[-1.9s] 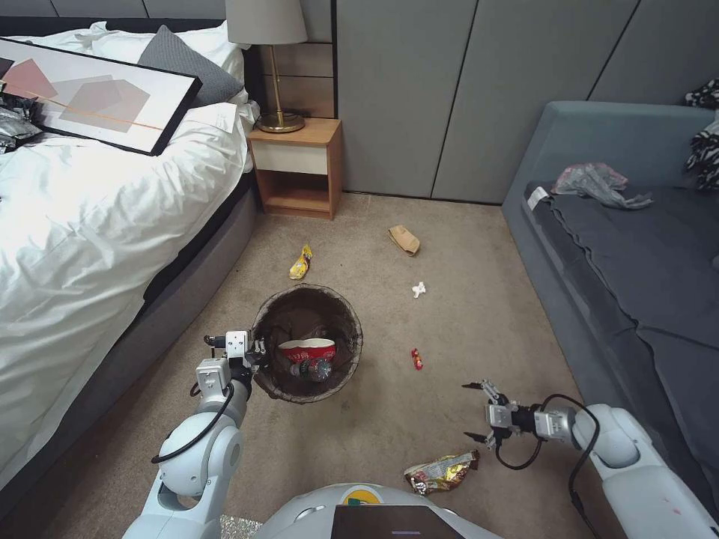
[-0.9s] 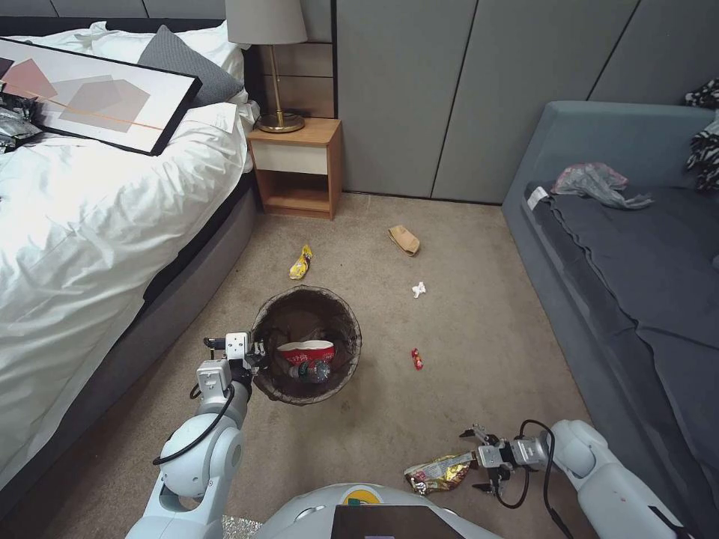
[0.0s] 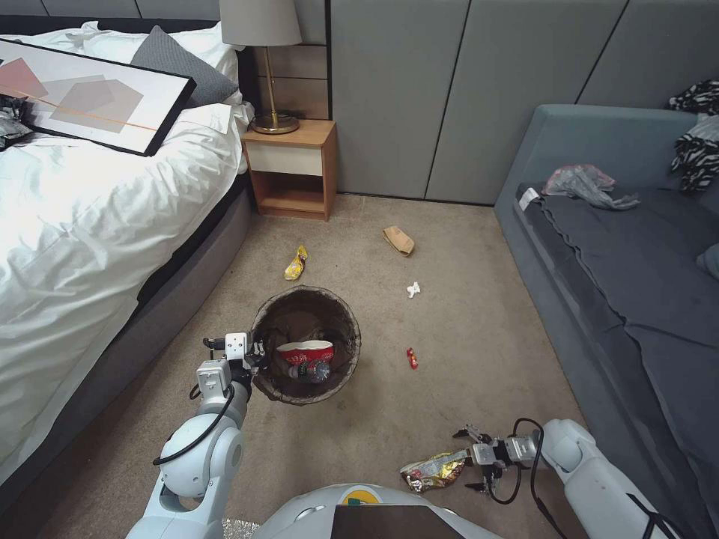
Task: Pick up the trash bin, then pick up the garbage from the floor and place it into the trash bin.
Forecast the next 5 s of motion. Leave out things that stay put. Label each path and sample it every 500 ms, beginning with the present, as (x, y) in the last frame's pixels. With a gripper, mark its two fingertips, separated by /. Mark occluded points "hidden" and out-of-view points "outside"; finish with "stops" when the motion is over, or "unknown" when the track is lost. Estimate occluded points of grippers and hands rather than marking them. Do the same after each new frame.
dark round trash bin: (306, 345) (306, 346) (309, 347) (310, 346) (310, 345) (310, 348) (316, 352) (332, 360) stops
gold and silver foil snack bag: (435, 470) (438, 470) (439, 472) (441, 472) (433, 439) (411, 351) (373, 281) (307, 327) (305, 345) (308, 352) (321, 362)
robot's left gripper: (262, 330)/(262, 330) (262, 330)/(263, 330) (265, 331)/(265, 331) (266, 331)/(266, 331) (266, 330)/(266, 330) (265, 332)/(265, 332) (271, 335)/(271, 335) (287, 342)/(287, 342) stops
robot's right gripper: (457, 449)/(469, 497) (460, 447)/(471, 496) (462, 451)/(470, 487) (467, 462)/(469, 470) (468, 462)/(468, 462) (434, 354)/(434, 354) (390, 296)/(390, 296) (340, 333)/(340, 334) (327, 365)/(327, 365) (341, 360)/(330, 377) (354, 351)/(330, 390)

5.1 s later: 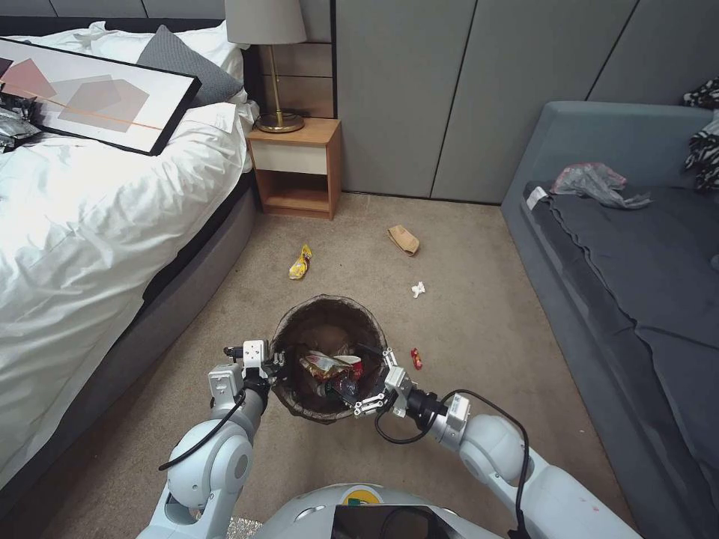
dark round trash bin: (329, 358) (323, 360) (315, 357) stops
gold and silver foil snack bag: (324, 364) (319, 362) (311, 356) stops
small red candy wrapper: (417, 358) hidden (417, 358) (417, 358) (418, 364) (422, 389) (426, 409) stops
crumpled white tissue: (418, 290) (418, 290) (418, 290) (418, 290) (419, 293) (422, 310) (427, 322) stops
brown paper bag: (403, 239) (403, 239) (403, 239) (403, 239) (404, 242) (407, 254) (410, 263) stops
robot's left gripper: (286, 342)/(286, 342) (279, 344)/(279, 344) (272, 339)/(272, 339) stops
robot's right gripper: (357, 347)/(333, 389) (421, 271)/(376, 301) (474, 335)/(428, 344) (475, 342)/(430, 349) (473, 336)/(429, 343) (472, 331)/(428, 339) (464, 328)/(420, 340) (448, 385)/(411, 387) (448, 399)/(412, 399) (444, 404)/(410, 405) (443, 401)/(410, 403)

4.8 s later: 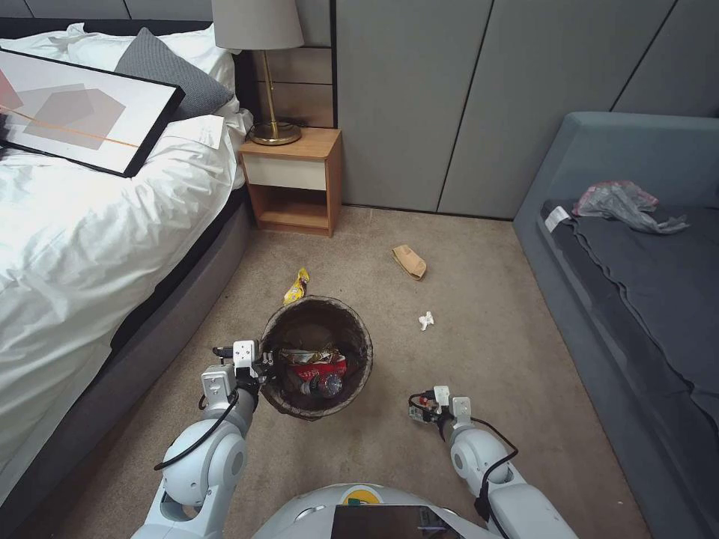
dark round trash bin: (316, 357) (315, 357) (315, 357) (316, 356) (318, 358) (325, 362) (331, 366) (333, 367) (327, 365) (321, 362) (320, 361)
gold and silver foil snack bag: (310, 357) (309, 357) (309, 356) (310, 355) (312, 358) (316, 362) (320, 366) (321, 366) (319, 365) stops
small red candy wrapper: (426, 407) (427, 407) (429, 407) (433, 392) (417, 369) (376, 364) (334, 360) (315, 383) hidden hidden hidden
robot's left gripper: (273, 341)/(273, 341) (272, 341)/(272, 341) (272, 340)/(272, 340) (273, 340)/(273, 340) (278, 343)/(278, 343) (289, 350)/(289, 350) (291, 351)/(291, 351) (290, 349)/(290, 349) (288, 349)/(289, 349) (282, 348)/(282, 348) (278, 344)/(278, 344)
robot's right gripper: (442, 401)/(408, 402) (439, 404)/(416, 405) (432, 408)/(427, 408) (433, 403)/(432, 403) (417, 299)/(417, 299) (319, 359)/(319, 360) (313, 365)/(312, 365) (324, 350)/(308, 371) (345, 326)/(315, 364) (416, 299)/(371, 317) (461, 342)/(417, 344)

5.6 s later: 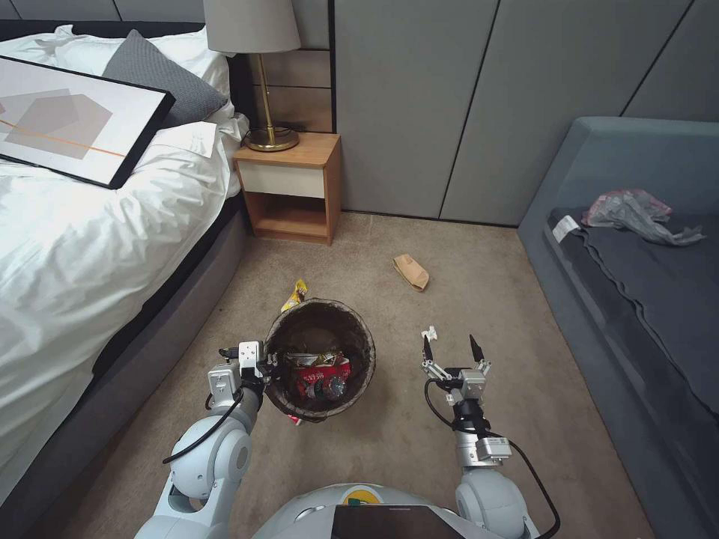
crumpled white tissue: (429, 336) (433, 359) (437, 383) (438, 387) (438, 387) (438, 387) (439, 387) (438, 381) (437, 372) (435, 358) (385, 356)
brown paper bag: (411, 272) (414, 287) (416, 301) stops
robot's right gripper: (468, 336)/(425, 336) (467, 335)/(425, 336) (472, 337)/(428, 340) (461, 367)/(424, 367) (452, 378)/(419, 381) (450, 369)/(418, 372) (446, 389)/(429, 390) (445, 392)/(435, 393) (441, 379)/(441, 379) (439, 366)/(439, 366) (426, 316)/(426, 316)

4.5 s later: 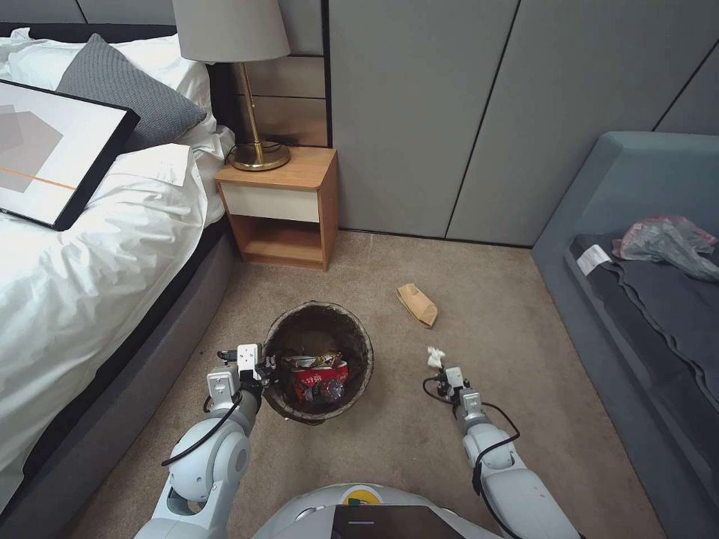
dark round trash bin: (318, 362) (324, 366) (331, 371) (334, 371) (332, 369) (329, 367) (325, 364) (321, 362) (321, 362) (320, 360) (322, 366)
crumpled white tissue: (435, 358) (385, 356) (335, 354) (309, 377) (310, 394) (311, 393) (307, 390) stops
brown paper bag: (417, 304) (417, 304) (417, 304) (417, 304) (417, 304) (417, 305) (418, 306) (418, 307) (424, 333) (436, 384) (437, 393)
robot's left gripper: (276, 346)/(276, 346) (277, 348)/(277, 348) (284, 352)/(285, 352) (293, 352)/(294, 352) (292, 351)/(292, 351) (280, 349)/(280, 349) stops
robot's right gripper: (439, 366)/(439, 366) (426, 316)/(426, 316) (362, 310)/(362, 310) (325, 355)/(318, 364) (338, 344)/(316, 371) (429, 302)/(384, 318) (477, 340)/(431, 341) (478, 343)/(434, 344) (480, 338)/(436, 338) (479, 331)/(434, 333) (465, 353)/(426, 363)

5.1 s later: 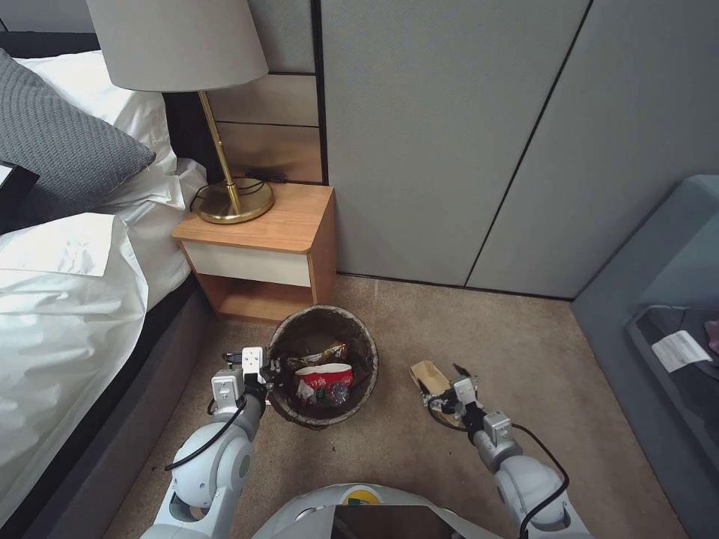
brown paper bag: (437, 392) (437, 392) (436, 391) (435, 391) (434, 389) (421, 371) (369, 355) (334, 345) (324, 341) (319, 350) (318, 359)
robot's left gripper: (281, 349)/(281, 349) (282, 350)/(282, 350) (281, 352)/(282, 352) (280, 353)/(280, 353) (281, 352)/(281, 352) (281, 353)/(281, 353) (285, 355)/(285, 355) (293, 358)/(293, 358) (293, 356)/(293, 356) (290, 355)/(291, 355) (285, 354)/(285, 354)
robot's right gripper: (453, 364)/(418, 378) (448, 382)/(420, 404) (456, 377)/(433, 400) (437, 373)/(421, 385) (433, 377)/(429, 380) (429, 346)/(429, 346) (398, 284)/(398, 284) (328, 329)/(328, 329) (328, 329)/(322, 337) (338, 324)/(316, 351) (373, 307)/(342, 348)

